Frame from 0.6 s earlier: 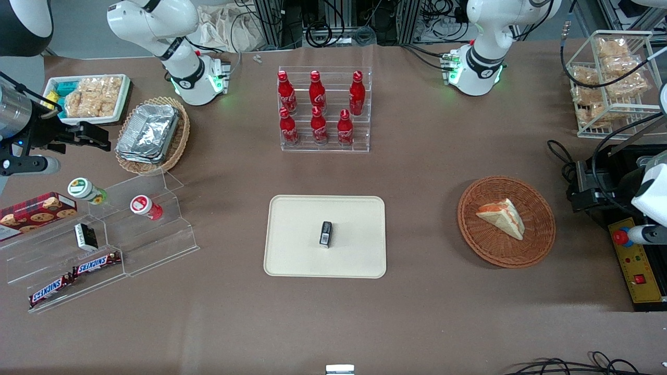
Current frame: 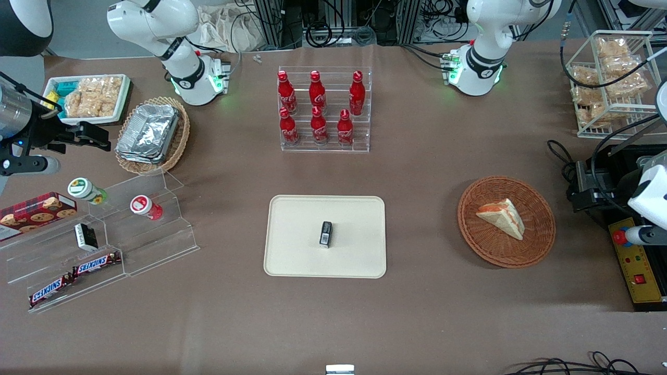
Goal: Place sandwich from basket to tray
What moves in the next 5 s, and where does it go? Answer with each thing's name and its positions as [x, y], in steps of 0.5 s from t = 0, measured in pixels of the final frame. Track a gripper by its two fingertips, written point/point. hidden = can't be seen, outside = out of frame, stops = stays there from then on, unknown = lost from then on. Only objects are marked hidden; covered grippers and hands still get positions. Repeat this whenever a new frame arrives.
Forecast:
triangular sandwich: [502, 217] [502, 217] [502, 217] [502, 217] [502, 217] [502, 217] [502, 217] [501, 217] [504, 216] [517, 210] [516, 202]
gripper: [576, 214]/[620, 213] [559, 212]/[601, 209] [522, 211]/[556, 204] [503, 210]/[532, 200] [501, 223]/[523, 206] [495, 222]/[515, 204] [500, 222]/[518, 204] [502, 222]/[515, 209] [504, 220]/[513, 211] [522, 211]/[532, 203] [514, 201]/[526, 196]

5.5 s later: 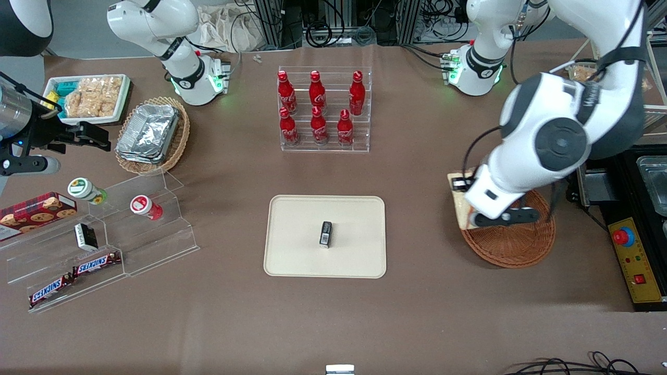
triangular sandwich: [464, 200] [411, 215] [373, 223] hidden hidden hidden [373, 231] stops
gripper: [461, 193]/[475, 191] [408, 206]/[422, 207] [370, 213]/[382, 214] [371, 228]/[382, 229] [365, 230]/[388, 231] [366, 228]/[394, 228] [378, 216]/[409, 217] [410, 198]/[445, 199] [473, 184]/[514, 181] [503, 188]/[543, 180] [526, 188]/[565, 178]

